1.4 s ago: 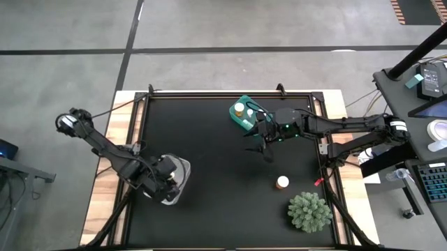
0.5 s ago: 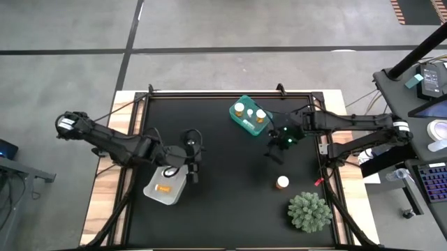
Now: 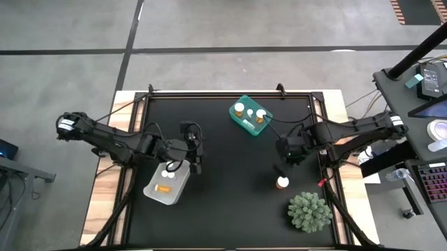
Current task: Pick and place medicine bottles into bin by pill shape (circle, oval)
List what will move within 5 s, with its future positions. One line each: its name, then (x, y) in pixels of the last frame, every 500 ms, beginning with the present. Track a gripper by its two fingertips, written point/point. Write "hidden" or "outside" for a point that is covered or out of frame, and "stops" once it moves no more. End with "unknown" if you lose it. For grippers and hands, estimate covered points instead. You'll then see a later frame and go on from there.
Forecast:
right gripper: (274, 163)/(281, 176) (275, 168)/(282, 180) (276, 173)/(284, 183) (277, 178)/(285, 186) (277, 177)/(284, 185) (257, 137)/(260, 146) (253, 120)/(258, 128) (250, 107)/(256, 114) (250, 107)/(256, 114) (248, 106)/(257, 115) (242, 109)/(250, 121)

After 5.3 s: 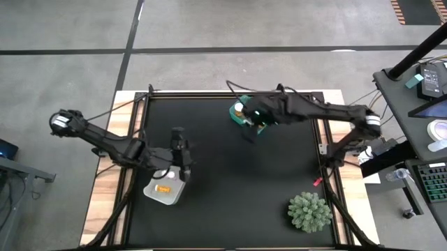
left gripper: (198, 144)/(198, 161) (186, 141)/(187, 156) (175, 139)/(178, 153) (171, 138)/(173, 152) (166, 138)/(168, 152) (167, 139)/(170, 152) stops
right gripper: (237, 114)/(242, 126) (257, 123)/(258, 136) (274, 131)/(272, 144) (282, 132)/(280, 145) (289, 134)/(287, 146) stops

